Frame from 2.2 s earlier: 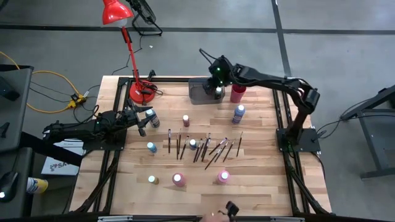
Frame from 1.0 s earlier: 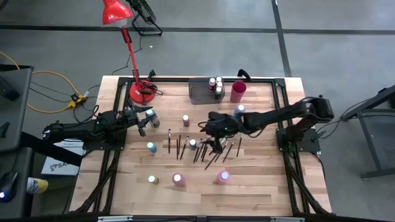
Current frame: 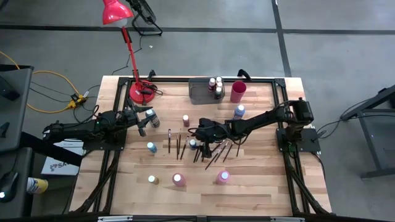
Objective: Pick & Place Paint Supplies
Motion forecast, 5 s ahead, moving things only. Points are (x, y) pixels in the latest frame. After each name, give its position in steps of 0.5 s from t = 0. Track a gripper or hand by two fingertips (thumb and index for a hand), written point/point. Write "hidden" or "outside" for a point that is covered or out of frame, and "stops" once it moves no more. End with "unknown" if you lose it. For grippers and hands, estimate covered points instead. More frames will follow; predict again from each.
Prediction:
small dark blue paint bottle: (193, 145) (193, 145) (193, 141) (211, 101) (214, 91) (212, 89) hidden hidden (214, 90) stops
robot's right gripper: (191, 148)/(191, 137) (191, 146)/(191, 139) (191, 140)/(191, 135) (209, 99)/(212, 96) (210, 89)/(213, 86) (209, 87)/(213, 84) (210, 86)/(213, 83) (210, 88)/(214, 84) (208, 90)/(213, 84) (194, 119)/(194, 111) (187, 123)/(188, 112)

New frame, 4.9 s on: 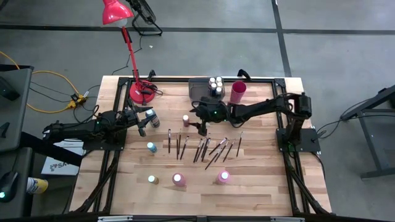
small maroon paint bottle: (186, 121) (186, 121) (186, 121) (186, 121) (194, 107) (202, 94) (209, 90) hidden hidden hidden hidden
robot's right gripper: (188, 124)/(189, 112) (183, 122)/(185, 112) (183, 124)/(184, 114) (183, 123)/(184, 116) (183, 122)/(183, 118) (197, 93)/(200, 90) (206, 89)/(209, 87) (210, 88)/(214, 86) stops

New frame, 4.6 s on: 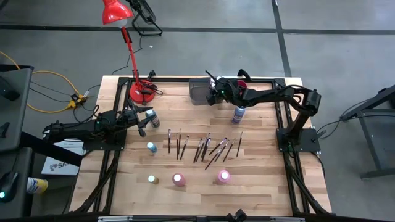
robot's left gripper: (153, 109)/(156, 116) (153, 109)/(156, 116) (153, 109)/(156, 116) (153, 109)/(156, 115) (153, 109)/(156, 115) (154, 111)/(156, 118) (148, 118)/(148, 126) (139, 144)/(135, 150) (140, 139)/(138, 145) (143, 141)/(141, 147) (146, 140)/(143, 149)
robot's right gripper: (211, 90)/(216, 87) (210, 88)/(215, 85) (212, 101)/(215, 96) (223, 112)/(224, 106) (226, 123)/(227, 116) (225, 122)/(227, 115) (226, 120)/(228, 114) (225, 123)/(227, 117) (226, 127)/(227, 121) stops

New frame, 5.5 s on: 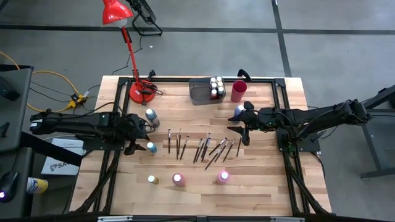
small light blue paint bottle: (152, 147) (152, 147) (152, 147) (158, 141) (165, 135) (174, 131) (185, 131) (186, 131) (187, 131) (188, 126) (189, 117)
robot's left gripper: (150, 140)/(146, 150) (153, 142)/(149, 152) (157, 143)/(154, 152) (158, 146)/(157, 150) (165, 136)/(165, 140) (178, 132)/(177, 136) (184, 131)/(184, 136) (184, 132)/(184, 137) (186, 131)/(185, 136) (187, 130)/(186, 136) (185, 123)/(186, 133)
robot's right gripper: (227, 128)/(228, 121) (227, 128)/(228, 121) (227, 128)/(228, 121) (227, 128)/(228, 121) (221, 126)/(221, 119) (198, 130)/(199, 121) (181, 140)/(181, 127) (178, 135)/(178, 126) (177, 135)/(177, 128) (177, 134)/(177, 129) (179, 128)/(180, 123)

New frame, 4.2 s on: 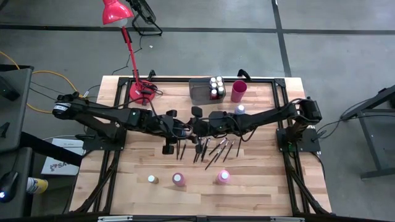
small light blue paint bottle: (187, 131) (188, 123) (190, 114) (191, 109) hidden hidden hidden hidden hidden hidden hidden
robot's left gripper: (186, 131)/(186, 136) (186, 130)/(186, 136) (180, 117)/(181, 128) (165, 106)/(168, 117) (164, 103)/(166, 114) stops
robot's right gripper: (177, 135)/(177, 128) (178, 134)/(177, 129) (182, 122)/(184, 117) (191, 95)/(194, 92) (200, 76)/(204, 74) (200, 79)/(204, 78) (202, 73)/(206, 72) stops

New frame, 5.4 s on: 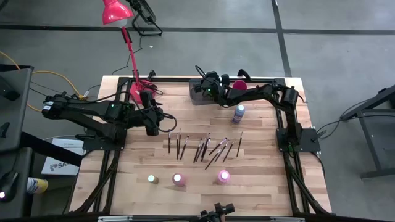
human hand: (219, 221)/(223, 216) (219, 221)/(223, 216) (219, 221)/(223, 216) (220, 221)/(224, 215) (220, 221)/(224, 215) (219, 221)/(223, 215) outside (221, 221)/(222, 215) (218, 220)/(218, 211) (213, 217)/(210, 204) (210, 214)/(207, 200)
robot's right gripper: (203, 75)/(208, 74) (203, 76)/(207, 75) (202, 77)/(207, 75) (204, 75)/(209, 74) (204, 75)/(209, 74) (201, 76)/(209, 74) (196, 86)/(202, 80) (200, 95)/(201, 87) (202, 91)/(201, 83) (199, 95)/(197, 88) (199, 94)/(196, 87)

